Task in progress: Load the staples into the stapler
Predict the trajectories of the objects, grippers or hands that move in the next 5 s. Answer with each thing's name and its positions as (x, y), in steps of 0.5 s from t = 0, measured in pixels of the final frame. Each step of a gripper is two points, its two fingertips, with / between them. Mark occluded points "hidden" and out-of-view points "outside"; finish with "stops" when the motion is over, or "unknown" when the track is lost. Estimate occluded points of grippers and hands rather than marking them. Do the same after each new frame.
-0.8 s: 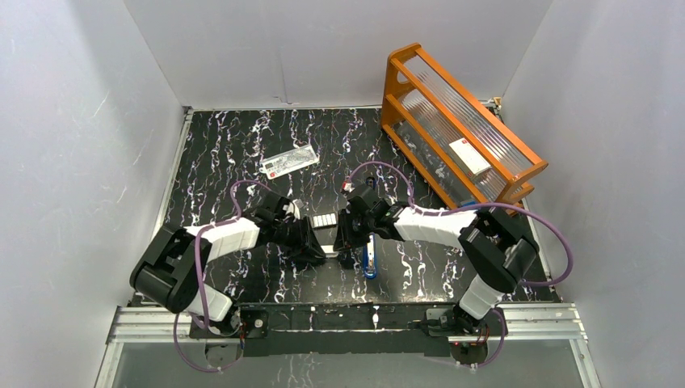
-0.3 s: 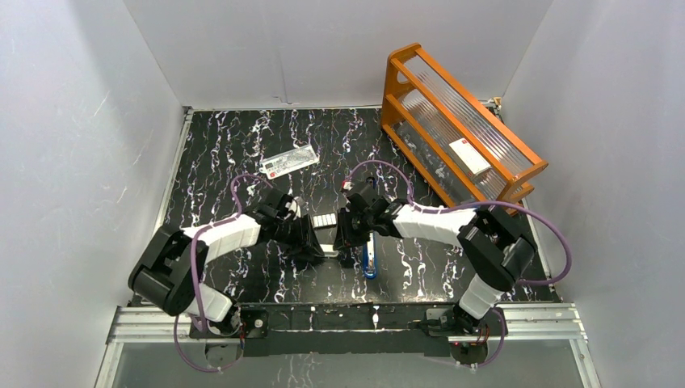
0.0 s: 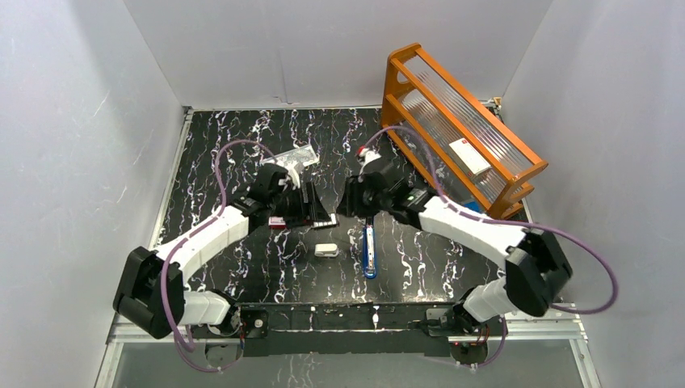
robot's left gripper: (316, 223)/(331, 220) (322, 212)/(339, 207) (321, 219)/(338, 213) (321, 222)/(338, 216) stops
robot's right gripper: (338, 210)/(350, 209) (364, 169)/(390, 170) (360, 183)/(378, 181) (366, 180)/(377, 179) (362, 166)/(372, 164) (363, 176)/(373, 174) (365, 192)/(376, 190) (372, 225)/(382, 223) (373, 238)/(390, 233) (368, 222)/(386, 218) (376, 235)/(386, 232)

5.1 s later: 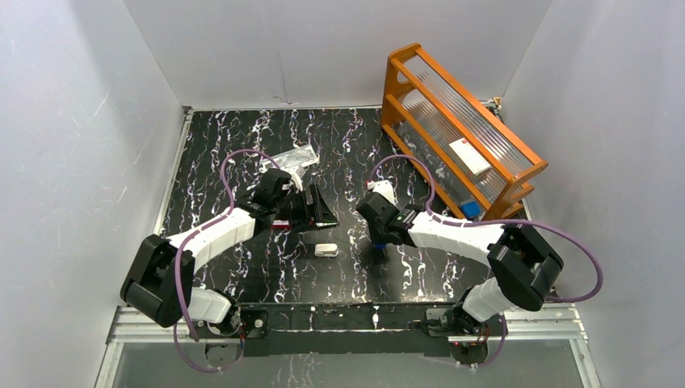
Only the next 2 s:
blue stapler: (375, 226) (365, 220) (348, 200) stops
robot's left gripper: (321, 227)/(337, 221) (313, 226)/(331, 220) (292, 218)/(312, 213) (271, 206)/(299, 203) (226, 182)/(261, 179)
robot's right gripper: (376, 236)/(386, 234) (363, 221)/(372, 218) (351, 207)/(362, 201) (352, 189)/(377, 178) (401, 182)/(436, 173)

